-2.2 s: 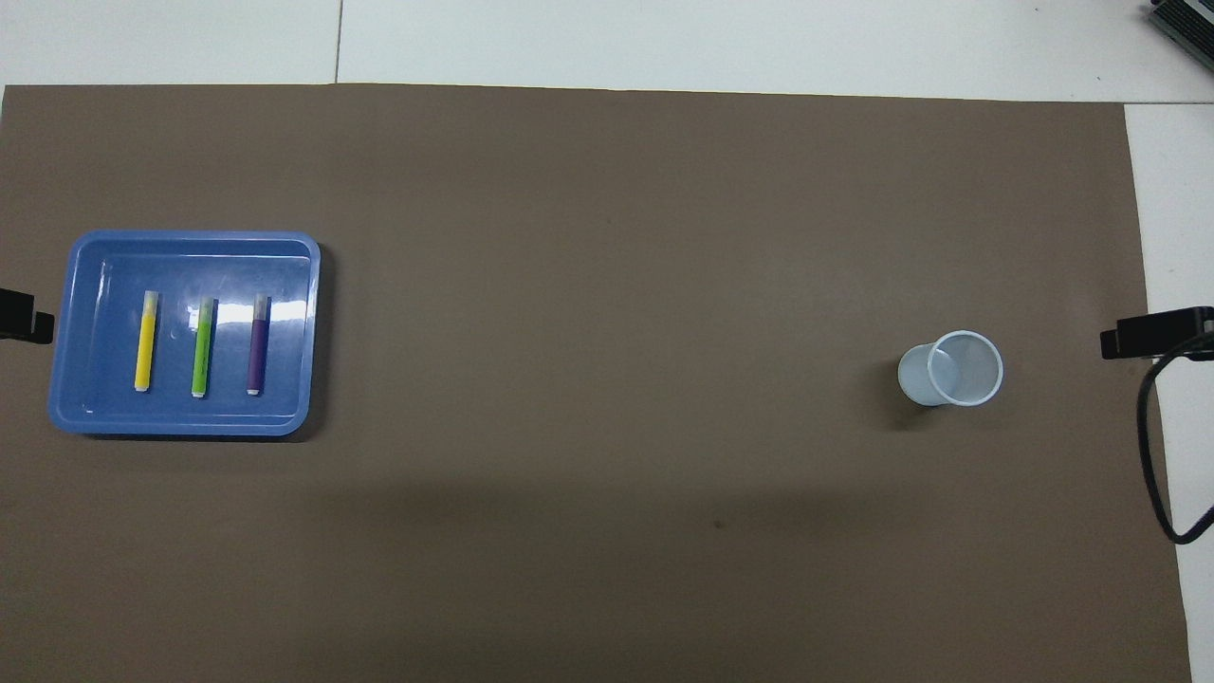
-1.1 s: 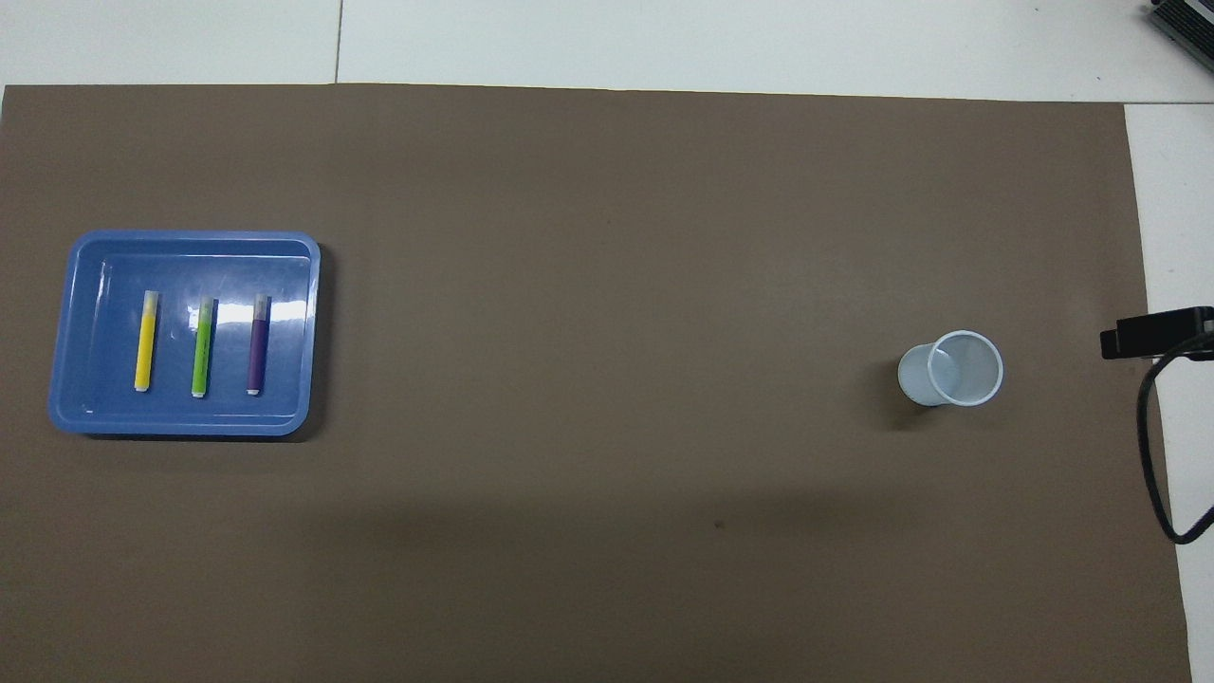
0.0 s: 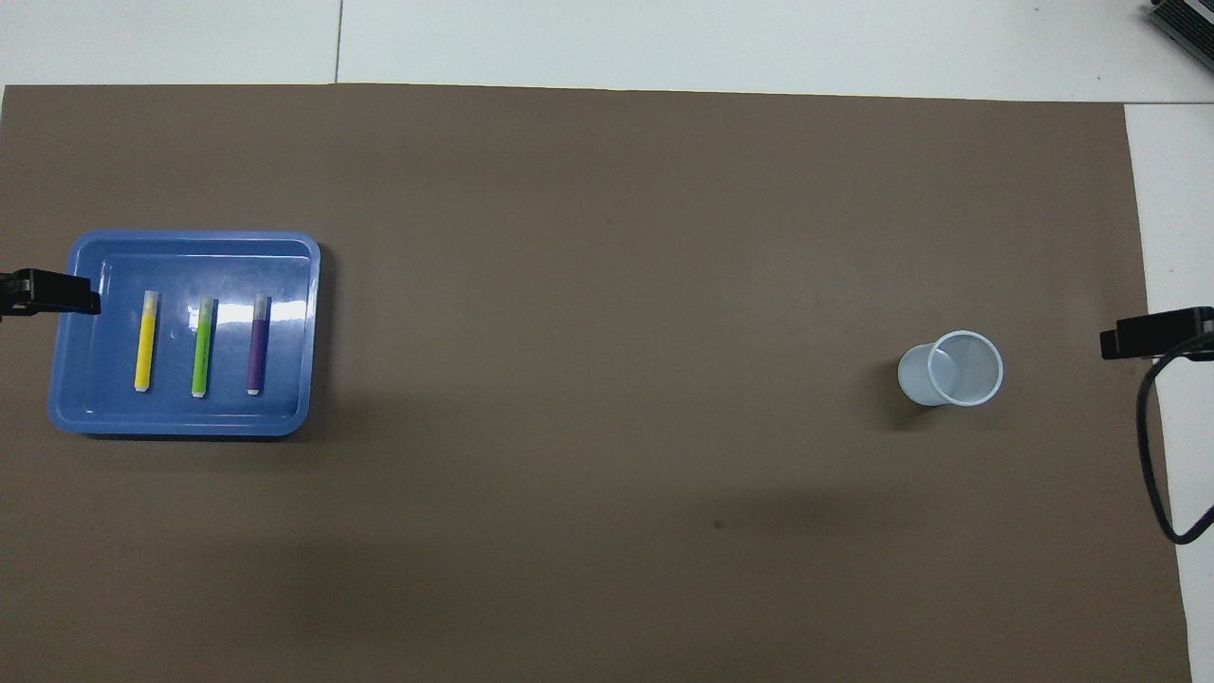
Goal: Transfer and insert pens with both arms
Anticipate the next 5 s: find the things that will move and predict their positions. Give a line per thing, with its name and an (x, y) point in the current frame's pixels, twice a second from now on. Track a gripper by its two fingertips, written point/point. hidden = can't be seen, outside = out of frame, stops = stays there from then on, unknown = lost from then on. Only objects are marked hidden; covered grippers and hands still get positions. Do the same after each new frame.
purple pen: (258, 345) (258, 345) (258, 345) (258, 345) (258, 345) (257, 345) (255, 343) (243, 327) (277, 331) (380, 356) (473, 355)
robot's left gripper: (97, 306)/(4, 315) (159, 294)/(77, 302) (235, 313)/(161, 320) (260, 325)/(201, 331) (280, 324)/(224, 328) (274, 325)/(239, 327) (263, 325)/(252, 326) (243, 297)/(231, 300) (277, 308)/(265, 315) (404, 340)/(395, 351) (469, 342)/(464, 357)
robot's right gripper: outside/(1111, 345) outside/(1111, 345) outside/(1111, 345) outside/(1111, 345) outside/(1111, 345) (1212, 343)/(1105, 346) (1113, 338)/(1015, 335) (945, 342)/(864, 328) (811, 344)/(739, 319) (734, 332)/(676, 292) (660, 331)/(606, 297)

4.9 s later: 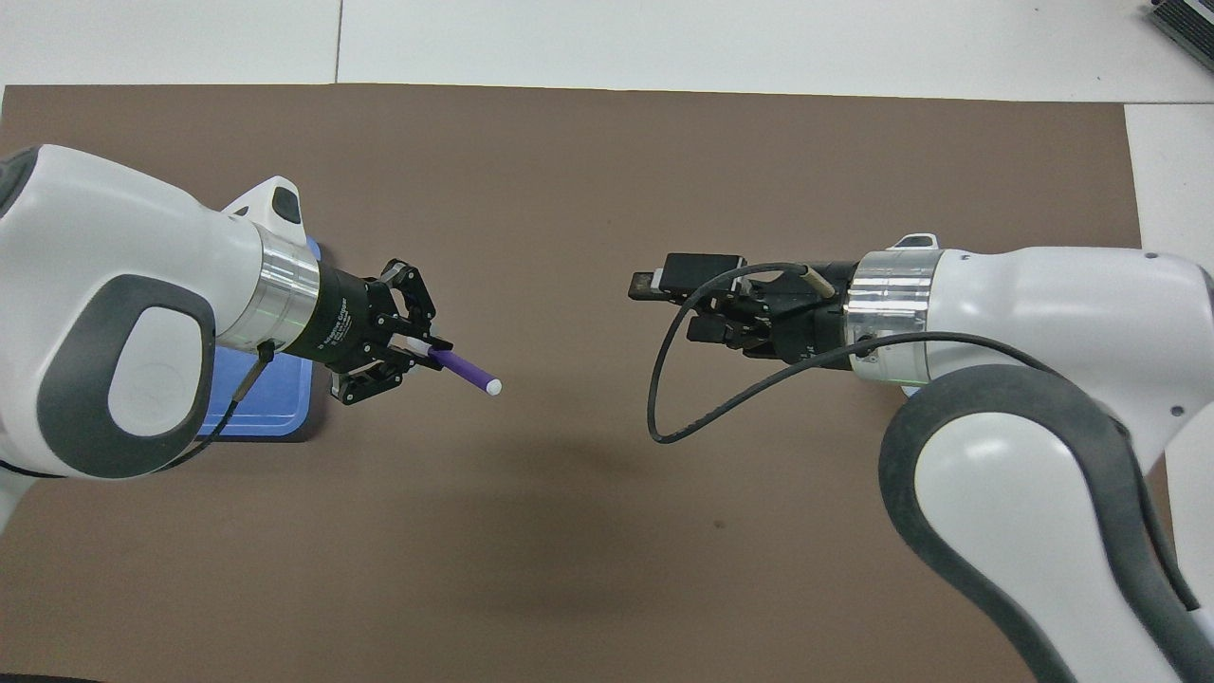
purple pen: (453, 364) (520, 334) (526, 332) (527, 332) (529, 328) (543, 340) (616, 335) (739, 327) (881, 318) (949, 321) (975, 339)
robot's left gripper: (454, 346)/(447, 360) (511, 320)/(510, 335) (516, 320)/(515, 336) (521, 319)/(520, 335) (522, 318)/(521, 334) (525, 301)/(521, 355) (457, 248)/(459, 341) (266, 193)/(291, 284) (178, 198)/(177, 289) (143, 236)/(98, 305) (119, 274)/(42, 301)
robot's right gripper: (683, 330)/(630, 293) (632, 342)/(574, 313) (606, 342)/(555, 321) (577, 336)/(549, 326) (568, 333)/(556, 328) (569, 343)/(557, 340) (638, 336)/(626, 334) (780, 323)/(765, 324) (907, 311)/(891, 314) (983, 308)/(966, 311) (1012, 340)/(996, 341)

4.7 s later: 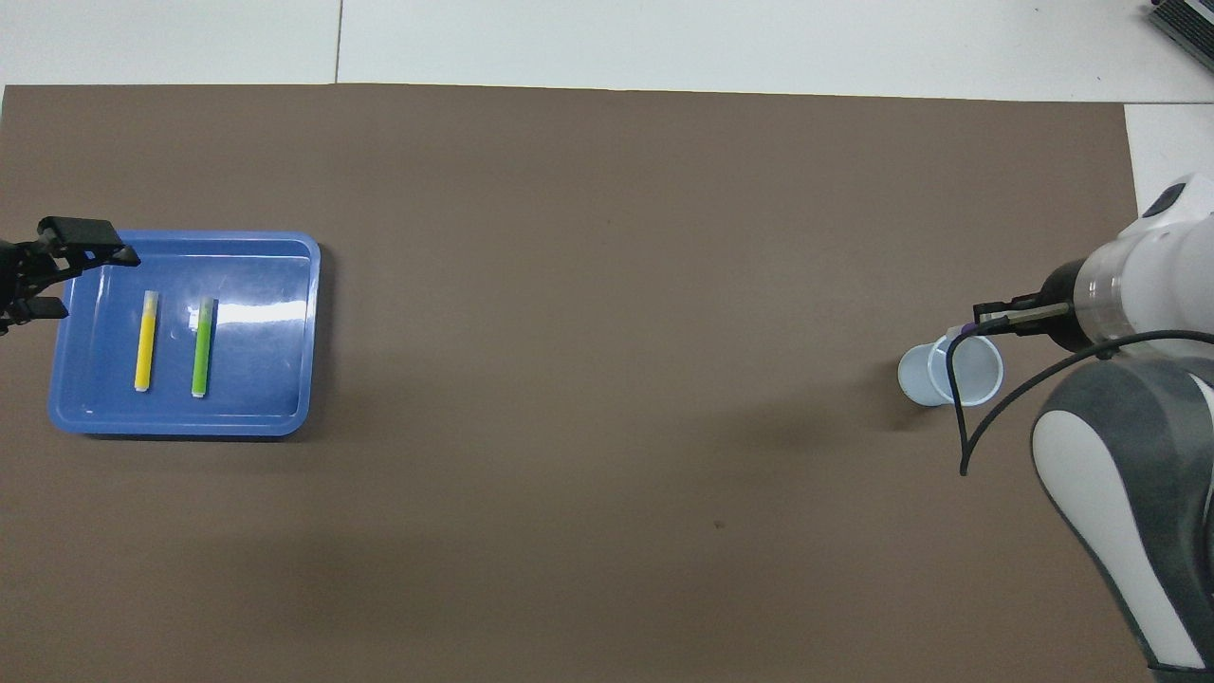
purple pen: (973, 328) (976, 349) (971, 360) (959, 362) (948, 362) (945, 364) (946, 379) (965, 370) (959, 377) hidden hidden
green pen: (203, 347) (203, 347) (203, 347) (203, 347) (203, 347) (204, 347) (205, 346) (192, 334) (231, 334) (316, 346) (371, 351)
robot's left gripper: (133, 259)/(66, 308) (122, 287)/(42, 301) (185, 311)/(113, 314) (212, 320)/(144, 320) (223, 331)/(168, 331) (231, 338)/(190, 337) (220, 336)/(208, 336) (202, 322)/(190, 323) (241, 316)/(229, 320) (320, 322)/(309, 331) (363, 326)/(354, 338)
robot's right gripper: (1005, 318)/(989, 320) (1012, 350)/(996, 351) (1003, 357)/(987, 358) (993, 358)/(978, 359) (974, 351)/(960, 352) (996, 348)/(944, 350) (1023, 352)/(951, 356) (1035, 359)/(958, 363) (990, 359)/(916, 361) (883, 369)/(819, 370) (814, 352)/(755, 354)

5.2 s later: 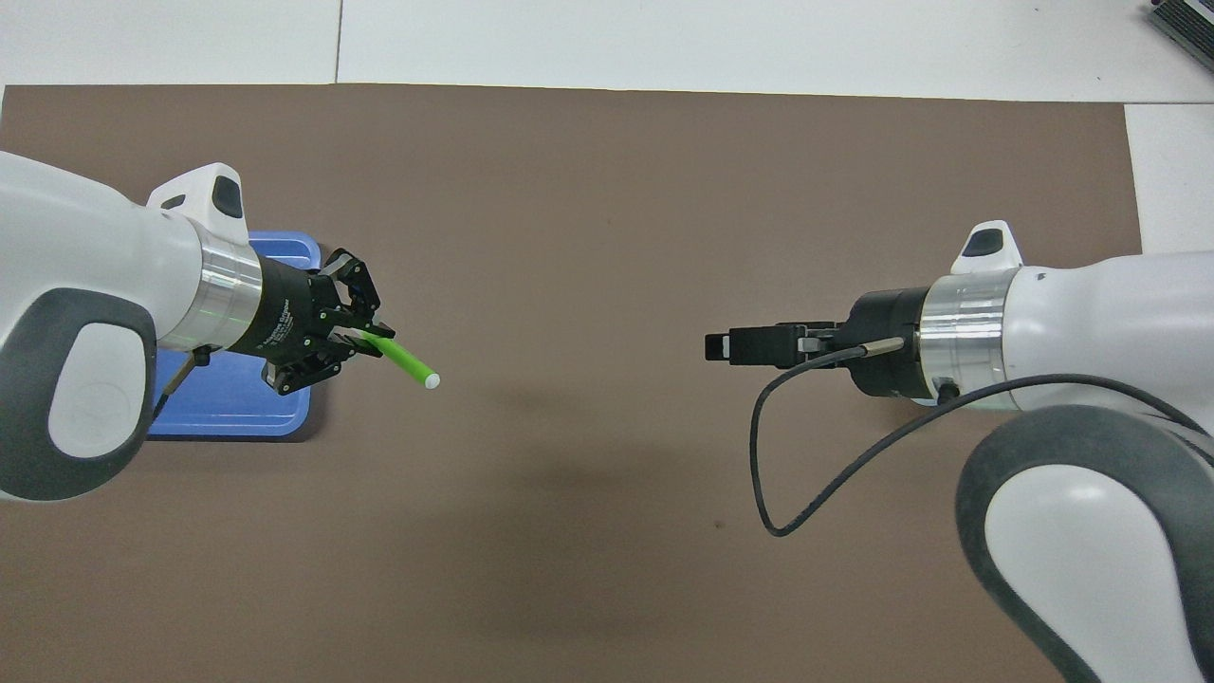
green pen: (393, 353) (456, 341) (500, 321) (537, 338) (551, 352) (567, 364) (567, 364) (567, 364) (576, 362) (622, 358) (707, 353)
robot's left gripper: (388, 333)/(380, 346) (449, 328)/(445, 344) (488, 314)/(488, 330) (522, 331)/(522, 347) (538, 345)/(537, 361) (550, 353)/(549, 369) (550, 353)/(548, 369) (550, 353)/(548, 370) (550, 320)/(540, 406) (407, 251)/(415, 345) (220, 200)/(254, 289)
robot's right gripper: (776, 349)/(717, 350) (701, 354)/(641, 356) (655, 366)/(592, 368) (622, 364)/(560, 364) (614, 360)/(563, 361) (599, 360)/(573, 360) (593, 360)/(577, 360) (592, 361)/(577, 361) (595, 362)/(580, 362) (648, 354)/(632, 356) (765, 345)/(749, 348)

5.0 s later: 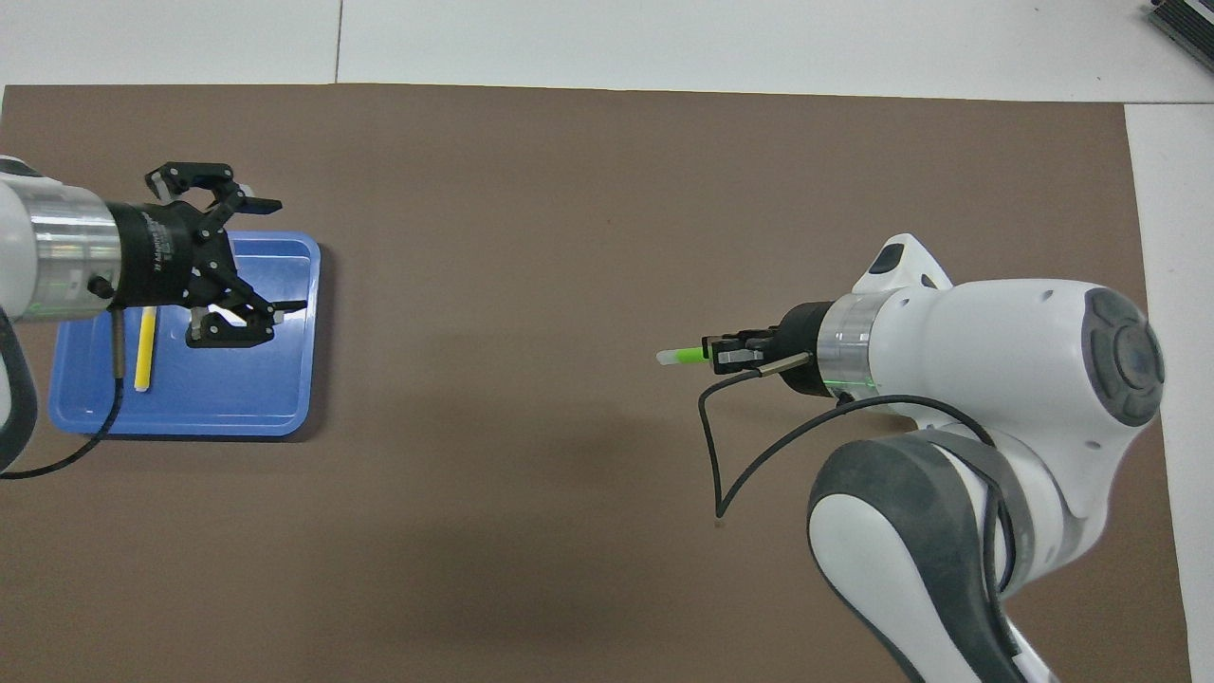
green pen: (706, 353) (865, 356) (950, 353) (978, 364) (970, 370) (957, 367) (947, 370) (945, 381) stops
robot's left gripper: (220, 200)/(255, 289) (162, 199)/(196, 290) (115, 206)/(123, 301) (86, 242)/(48, 322) (92, 291)/(14, 332) (113, 298)/(32, 309) (149, 315)/(77, 313) (165, 321)/(96, 318) (165, 326)/(116, 324) (166, 332)/(130, 331) (160, 334)/(143, 334)
robot's right gripper: (764, 345)/(748, 348) (899, 345)/(880, 350) (983, 340)/(962, 344) (1017, 349)/(996, 352) (1007, 355)/(988, 357) (992, 353)/(974, 355) (981, 349)/(961, 351) (1000, 348)/(945, 353) (1014, 350)/(957, 355) (1014, 353)/(951, 358) (930, 365)/(872, 368)

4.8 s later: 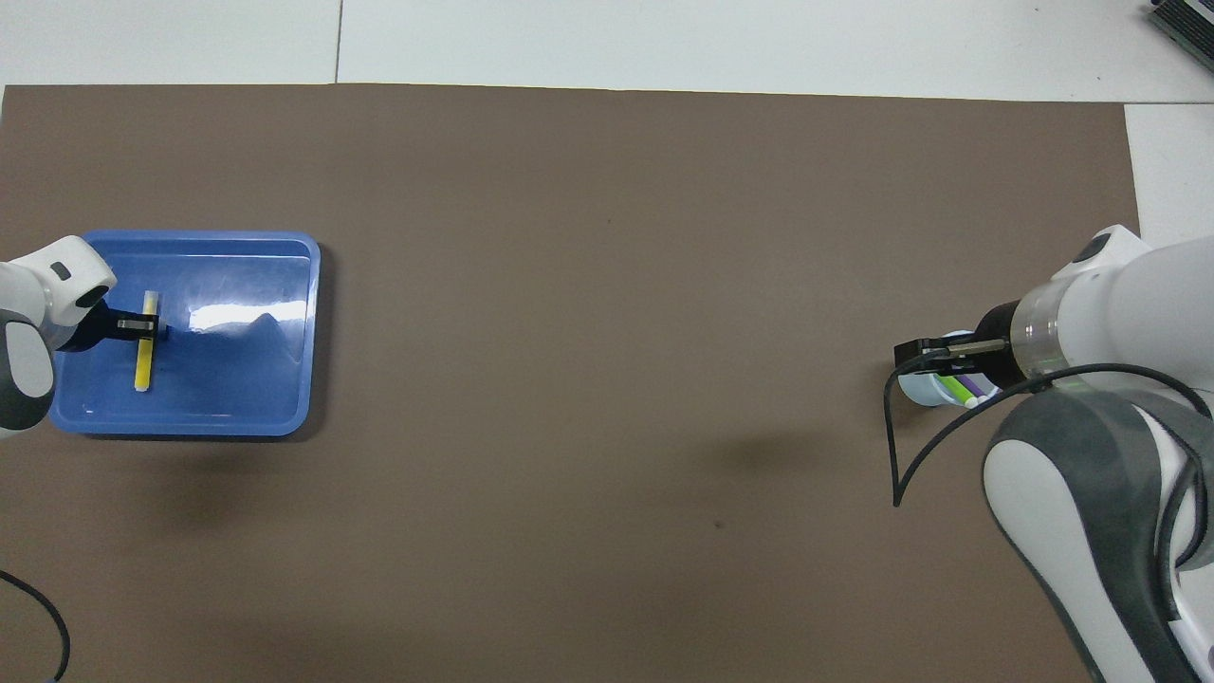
yellow pen: (146, 341) (144, 341) (139, 343) (187, 362) (270, 366) (292, 361) (416, 364) (479, 383) (521, 401) (530, 408) (533, 410)
robot's left gripper: (165, 334)/(136, 333) (156, 334)/(144, 334) (149, 332)/(136, 334) (196, 345)/(184, 352) (273, 351)/(264, 362) (318, 353)/(312, 368) (434, 354)/(430, 370) (490, 373)/(489, 389) (511, 393)/(509, 410) (520, 400)/(518, 416) (523, 398)/(521, 415)
robot's right gripper: (967, 360)/(907, 363) (898, 368)/(834, 370) (833, 374)/(773, 379) (748, 377)/(691, 385) (701, 377)/(648, 384) (649, 388)/(600, 395) (616, 398)/(560, 407) (593, 405)/(533, 418) (587, 406)/(532, 417) (583, 399)/(533, 406) (561, 399)/(549, 401)

